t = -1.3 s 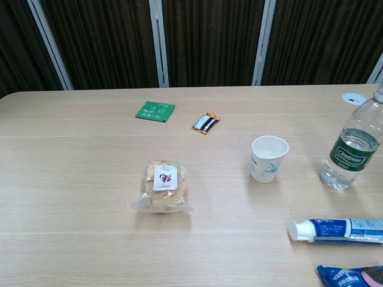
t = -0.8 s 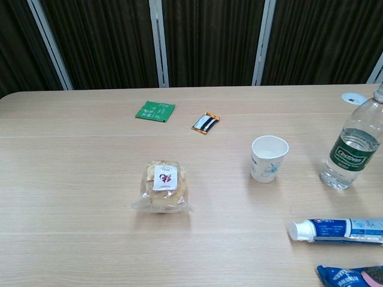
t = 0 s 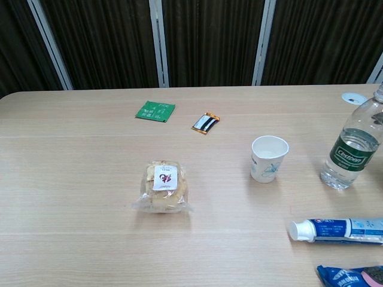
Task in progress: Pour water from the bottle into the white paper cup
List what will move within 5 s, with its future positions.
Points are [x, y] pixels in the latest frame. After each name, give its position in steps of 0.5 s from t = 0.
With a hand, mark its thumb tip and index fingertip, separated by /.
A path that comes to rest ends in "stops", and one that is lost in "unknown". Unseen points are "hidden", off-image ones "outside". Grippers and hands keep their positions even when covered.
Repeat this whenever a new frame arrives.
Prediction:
clear water bottle with green label: [357, 142] [357, 142] [354, 137] [352, 122] [345, 111] [334, 112] [328, 118] [329, 120] [331, 118] [332, 115] [333, 114]
black and grey robot hand: outside [357, 170]/[345, 120] [335, 154]/[328, 124] [329, 138]/[326, 123] [326, 131]/[329, 108] [322, 131]/[320, 98] [322, 136]/[309, 100] [326, 138]/[310, 104] [330, 134]/[312, 101] [334, 132]/[314, 99] [335, 130]/[315, 97]

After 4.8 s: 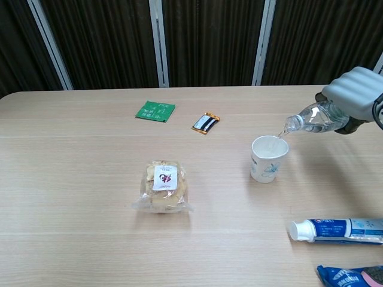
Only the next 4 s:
clear water bottle with green label: [333, 114] [333, 114] [332, 114] [327, 105] [324, 98] [325, 99] [330, 102] [329, 111] [329, 112]
black and grey robot hand: [335, 131]/[315, 98] [336, 130]/[315, 97] [334, 130]/[315, 97] [314, 124]/[314, 99] [301, 113]/[303, 100] [302, 112]/[307, 98] [307, 112]/[314, 92] [310, 118]/[321, 95] [340, 134]/[341, 92]

